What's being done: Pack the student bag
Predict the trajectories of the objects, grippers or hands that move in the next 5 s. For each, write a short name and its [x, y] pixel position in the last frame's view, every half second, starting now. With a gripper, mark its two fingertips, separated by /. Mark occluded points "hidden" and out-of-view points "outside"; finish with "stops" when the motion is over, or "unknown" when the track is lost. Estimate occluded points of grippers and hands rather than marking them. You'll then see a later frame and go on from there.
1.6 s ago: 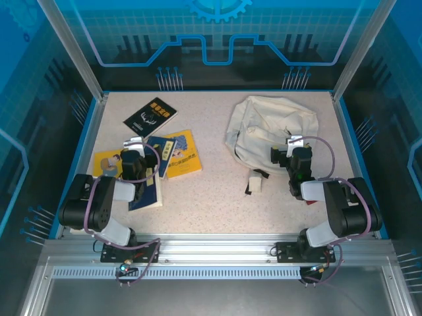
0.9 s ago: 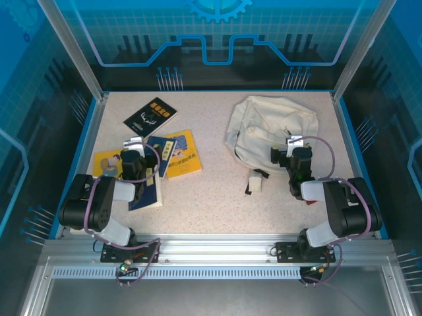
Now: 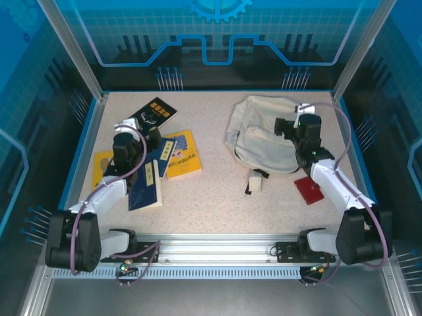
cream fabric backpack: [271, 136] [262, 138] [252, 140] [243, 143] [243, 143] [243, 143] [243, 143] [229, 141] [220, 144] stops
robot's left gripper: [130, 133]/[153, 129] [154, 139]/[172, 130] [163, 151]/[180, 141] [189, 154]/[201, 146] [198, 153]/[207, 147] [195, 150]/[205, 145] [201, 147]/[207, 144] [201, 131]/[202, 131] [172, 141]/[183, 137] [221, 148]/[227, 147] [237, 149]/[238, 149]
robot's right gripper: [282, 120]/[307, 122] [258, 134]/[278, 139] [226, 148]/[244, 152] [217, 148]/[235, 151] [229, 152]/[248, 156] [230, 154]/[248, 158] [231, 156]/[249, 161] [237, 149]/[254, 154] [241, 153]/[256, 157] [245, 158]/[254, 162] [248, 164]/[249, 164]

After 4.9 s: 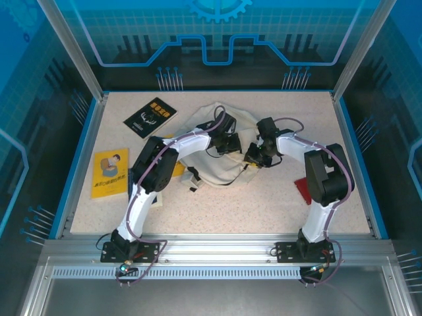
cream fabric backpack: [220, 144] [221, 144] [222, 144] [224, 143] [224, 143] [224, 143] [224, 143] [224, 143] [226, 141] [229, 138] [233, 138]
robot's left gripper: [236, 149]/[238, 149] [238, 149]/[239, 148] [238, 148]/[239, 148] [227, 149]/[236, 147] [231, 177]/[244, 177] [234, 174]/[243, 178] [238, 173]/[239, 173] [237, 168]/[237, 168] [221, 166]/[222, 167] [228, 162]/[229, 163] [247, 158]/[248, 159]
robot's right gripper: [247, 162]/[250, 164] [247, 166]/[247, 166] [233, 177]/[233, 178] [252, 160]/[264, 168] [252, 162]/[263, 171] [253, 162]/[263, 171] [251, 165]/[260, 173] [253, 168]/[254, 169] [258, 164]/[258, 164] [263, 149]/[272, 155] [262, 162]/[268, 171]

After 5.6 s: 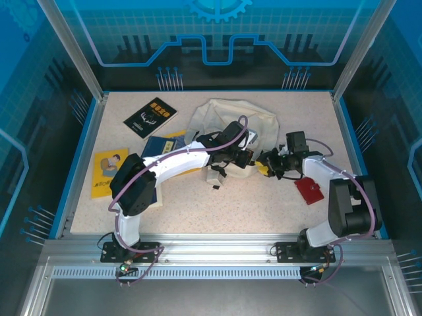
cream fabric backpack: [233, 138] [233, 138] [236, 137] [238, 134] [241, 135] [245, 135] [246, 135] [248, 133] [248, 133] [250, 134] [254, 139]
robot's left gripper: [248, 159]/[249, 159] [248, 159]/[249, 159] [237, 160]/[238, 161] [226, 156]/[227, 156] [250, 158]/[251, 159] [257, 160]/[257, 160] [247, 157]/[247, 158] [227, 148]/[227, 148] [232, 147]/[232, 147] [244, 148]/[245, 148] [262, 153]/[262, 153]
robot's right gripper: [256, 163]/[258, 168] [250, 165]/[253, 171] [260, 165]/[260, 165] [268, 156]/[270, 158] [268, 151]/[278, 167] [264, 153]/[268, 169] [267, 158]/[268, 161] [280, 152]/[282, 157] [267, 141]/[279, 148] [260, 151]/[271, 166] [268, 153]/[272, 173]

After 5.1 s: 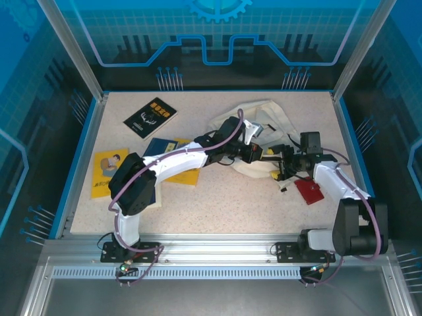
robot's left gripper: [262, 154]/[262, 154] [251, 156]/[252, 156] [241, 154]/[241, 154] [237, 153]/[238, 153] [232, 149]/[233, 149] [211, 140]/[221, 140] [213, 164]/[222, 160] [219, 169]/[225, 166] [220, 169]/[221, 168] [219, 171]/[220, 171] [219, 172]/[220, 172]
robot's right gripper: [268, 153]/[271, 171] [270, 162]/[271, 165] [273, 169]/[274, 171] [279, 169]/[280, 171] [262, 143]/[275, 150] [241, 153]/[251, 155] [232, 173]/[239, 175] [233, 169]/[240, 171] [229, 164]/[236, 169] [226, 164]/[230, 168] [225, 165]/[225, 166]

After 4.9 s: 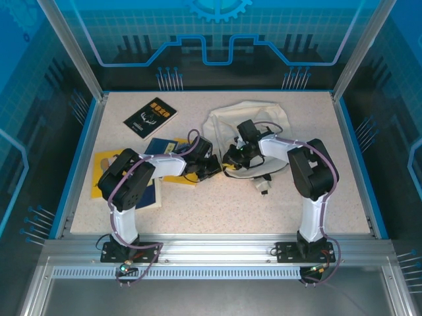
thick navy blue book: [144, 186] [144, 186] [144, 186] [144, 186] [144, 186] [144, 186] [144, 186] [144, 186] [144, 186] [147, 185] [167, 180]
yellow book with blue illustration: [183, 161] [183, 161] [183, 161] [183, 161] [183, 161] [183, 161] [183, 161] [183, 161] [183, 161] [186, 160] [194, 152]
robot's left gripper: [219, 172]/[220, 172] [217, 174]/[223, 170] [223, 171]/[228, 167] [224, 170]/[227, 168] [223, 171]/[223, 170] [222, 170]/[222, 170] [218, 167]/[219, 167] [200, 159]/[210, 154] [145, 169]/[164, 160] [148, 191]/[169, 182] [170, 185]/[189, 175]
robot's right gripper: [223, 165]/[226, 166] [224, 162]/[224, 163] [221, 158]/[221, 158] [220, 157]/[220, 157] [223, 157]/[223, 157] [223, 151]/[223, 151] [217, 139]/[217, 139] [224, 132]/[239, 136] [212, 153]/[229, 155] [211, 153]/[228, 155] [216, 152]/[232, 154]

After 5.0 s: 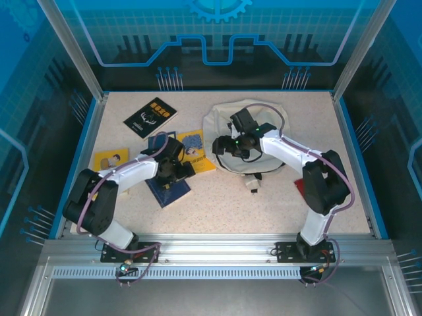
thick navy blue book: [167, 180] [167, 180] [168, 180] [170, 179] [172, 175] [164, 167] [159, 147] [172, 116] [180, 111] [199, 117] [247, 118]
robot's left gripper: [170, 185]/[189, 175] [147, 195]/[163, 181] [150, 199]/[161, 187] [152, 198]/[163, 187] [163, 186]/[170, 177] [160, 181]/[161, 180] [151, 152]/[153, 151] [172, 126]/[173, 124] [178, 118]/[179, 117] [180, 133]/[183, 121] [210, 143]/[226, 138]
robot's right gripper: [216, 151]/[232, 154] [185, 168]/[199, 165] [179, 180]/[187, 177] [182, 181]/[187, 180] [184, 178]/[189, 177] [186, 177]/[193, 176] [188, 153]/[205, 156] [198, 132]/[207, 148] [192, 119]/[194, 131] [205, 124]/[206, 126] [264, 129]/[265, 131]

